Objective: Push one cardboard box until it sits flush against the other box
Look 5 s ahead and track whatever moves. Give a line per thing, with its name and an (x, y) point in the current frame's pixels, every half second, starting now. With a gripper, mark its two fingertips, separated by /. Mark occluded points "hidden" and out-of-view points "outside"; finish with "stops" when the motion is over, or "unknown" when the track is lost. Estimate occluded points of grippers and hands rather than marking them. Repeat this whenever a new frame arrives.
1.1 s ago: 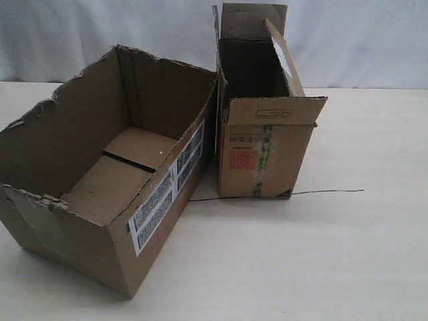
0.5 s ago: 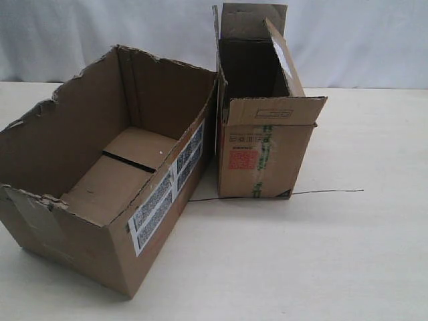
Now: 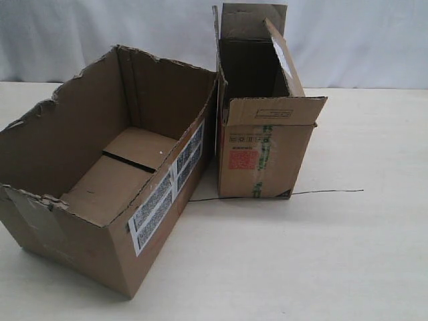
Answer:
large torn cardboard box: (110, 167) (110, 167) (110, 167) (122, 148) (136, 125) (144, 110) (145, 107) (149, 107) stops
robot's left gripper: outside outside (36, 250)/(36, 250) (94, 194)/(94, 194) (138, 162)/(138, 162) (159, 139)/(159, 139) (42, 2)/(42, 2) (91, 111)/(91, 111) (99, 109)/(99, 109) (100, 110)/(100, 110) (71, 101)/(71, 101)

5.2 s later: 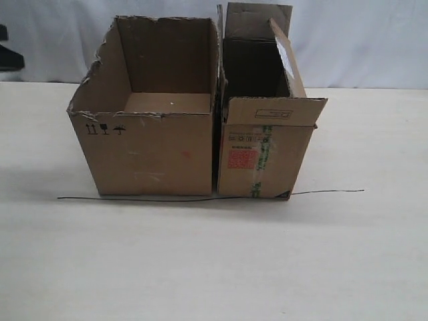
robot's left gripper: (20, 53)/(20, 53) outside outside outside outside outside outside outside stops

